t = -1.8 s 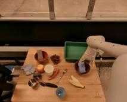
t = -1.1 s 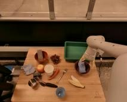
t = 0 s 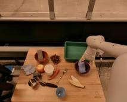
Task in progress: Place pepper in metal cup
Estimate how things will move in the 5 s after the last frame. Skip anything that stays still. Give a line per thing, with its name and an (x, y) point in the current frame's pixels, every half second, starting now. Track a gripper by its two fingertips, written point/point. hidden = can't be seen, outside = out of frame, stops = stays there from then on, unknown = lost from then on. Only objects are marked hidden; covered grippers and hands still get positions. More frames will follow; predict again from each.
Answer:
white paper cup: (49, 70) (49, 70) (49, 70) (49, 70) (49, 70) (49, 70) (49, 70) (47, 70) (45, 70) stops
robot's right gripper: (81, 62)/(93, 67) (77, 60)/(89, 65) (68, 58)/(80, 62) (64, 60)/(76, 63) (61, 63)/(73, 66) (60, 67)/(72, 69) (58, 70)/(70, 72) (54, 72)/(67, 73) (51, 72)/(63, 73) (52, 74)/(62, 74) (56, 74)/(58, 74)

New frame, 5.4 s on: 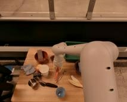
red chili pepper: (57, 73) (59, 66) (52, 68) (46, 70) (44, 71) (40, 73) (34, 75) (32, 77) (32, 79) (32, 77) (33, 79)
robot's right gripper: (58, 71)/(59, 71) (61, 65)/(62, 65) (54, 62)/(55, 62) (45, 67)/(46, 66) (45, 67)/(46, 67) (41, 69)/(42, 69) (34, 71)/(35, 70) (31, 74)/(32, 74) (33, 75)/(34, 74) (32, 73)/(33, 73) (34, 74)/(35, 74)

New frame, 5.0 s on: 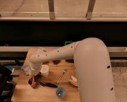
red chili pepper: (33, 79) (36, 81) (36, 81) (36, 82) (36, 82) (36, 80) (35, 79) (36, 80) (37, 85) (37, 88) (36, 89)
metal cup: (33, 83) (35, 85) (35, 86) (35, 87) stops
robot's right gripper: (34, 74)/(35, 74) (36, 76)/(37, 75) (36, 76)/(37, 75) (37, 77)/(38, 77) (37, 78)/(38, 77) (36, 75)/(37, 75) (36, 73)/(37, 73) (37, 75)/(37, 75) (38, 81)/(39, 80) (34, 86)/(42, 83) (32, 86)/(41, 83)

